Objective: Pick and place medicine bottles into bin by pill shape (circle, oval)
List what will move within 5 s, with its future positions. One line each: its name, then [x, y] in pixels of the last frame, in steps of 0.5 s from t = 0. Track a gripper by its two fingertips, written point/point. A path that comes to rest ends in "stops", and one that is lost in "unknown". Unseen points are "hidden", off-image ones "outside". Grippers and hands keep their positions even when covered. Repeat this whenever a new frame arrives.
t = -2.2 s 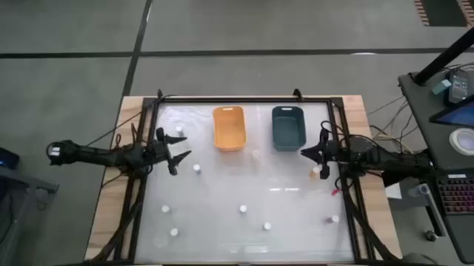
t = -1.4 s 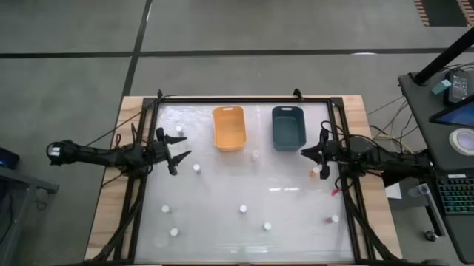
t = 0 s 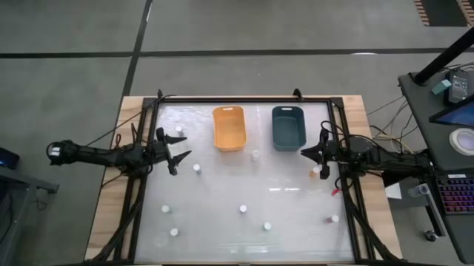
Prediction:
robot's left gripper: [189, 141]/[192, 152] [189, 141]/[192, 152] [183, 133]/[187, 144] [171, 122]/[174, 132] [156, 110]/[164, 115] [158, 111]/[164, 117] [157, 112]/[161, 121] stops
robot's right gripper: [298, 155]/[298, 154] [298, 153]/[298, 152] [298, 150]/[299, 149] [297, 136]/[297, 135] [285, 135]/[285, 134] [265, 146]/[265, 145] [247, 171]/[247, 170] [248, 195]/[248, 193] [249, 208]/[249, 205] [245, 213]/[244, 200] [242, 215]/[241, 202]

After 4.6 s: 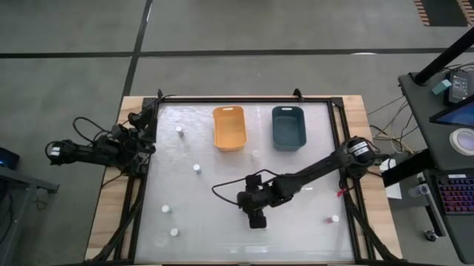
robot's right gripper: [245, 213]/[244, 200] [243, 215]/[242, 204] [242, 213]/[241, 205] [241, 210]/[240, 203] [230, 166]/[231, 161] [219, 124]/[221, 119] [215, 113]/[217, 109] [219, 116]/[221, 112] [220, 119]/[222, 115] [220, 119]/[223, 114] [219, 115]/[222, 109]

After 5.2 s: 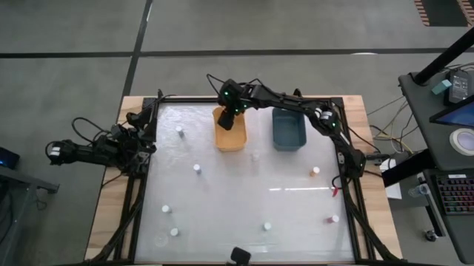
robot's left gripper: [157, 111]/[161, 120] [159, 112]/[164, 121] [162, 113]/[167, 122] [182, 121]/[185, 130] [195, 151]/[199, 159] [184, 171]/[189, 181] [193, 165]/[198, 175] [196, 165]/[201, 175] [197, 163]/[201, 172] [198, 166]/[200, 170] [210, 163]/[212, 168]
robot's right gripper: [222, 116]/[225, 110] [238, 139]/[240, 133] [247, 156]/[248, 150] [254, 160]/[254, 154] [257, 161]/[257, 155] [256, 163]/[255, 157] [257, 163]/[256, 158] [257, 163]/[256, 158] [257, 163]/[256, 158] [257, 163]/[257, 158] [261, 165]/[260, 160]

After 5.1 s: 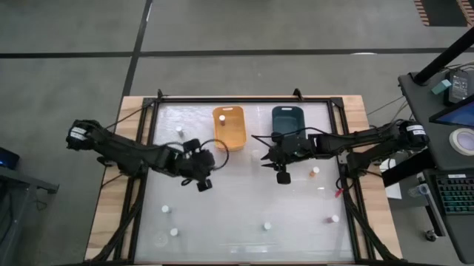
robot's left gripper: [214, 160]/[215, 165] [220, 123]/[222, 128] [234, 117]/[236, 121] [237, 116]/[239, 120] [235, 113]/[237, 117] [235, 112]/[237, 116] [235, 113]/[237, 117] [235, 113]/[237, 117] [233, 113]/[235, 117] [233, 113]/[236, 117] [231, 108]/[235, 115]
robot's right gripper: [261, 166]/[261, 160] [267, 166]/[267, 161] [274, 163]/[273, 158] stops

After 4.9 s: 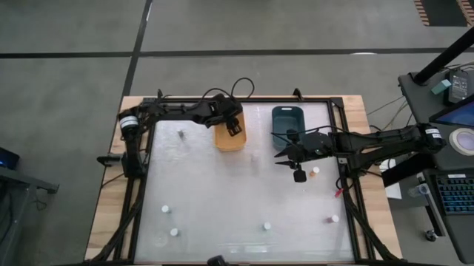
robot's left gripper: [232, 110]/[236, 117] [234, 112]/[238, 120] [230, 124]/[234, 133] [220, 122]/[224, 131] [217, 122]/[221, 131] stops
robot's right gripper: [275, 163]/[274, 158] [270, 161]/[270, 156] [258, 159]/[258, 154] [253, 162]/[254, 157] [250, 158]/[251, 153] [253, 158]/[254, 146] [256, 159]/[257, 147] [253, 158]/[254, 148] [253, 156]/[254, 150] [251, 154]/[252, 148] [259, 135]/[262, 129]

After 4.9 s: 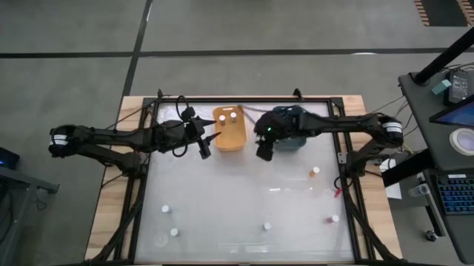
robot's right gripper: [256, 141]/[258, 135] [273, 116]/[278, 112] [280, 114]/[285, 111] [279, 116]/[284, 113] [279, 118]/[284, 115] [278, 118]/[284, 115] [279, 119]/[287, 114] [275, 126]/[283, 120] [269, 144]/[275, 136] [262, 161]/[265, 151] [262, 166]/[264, 155]

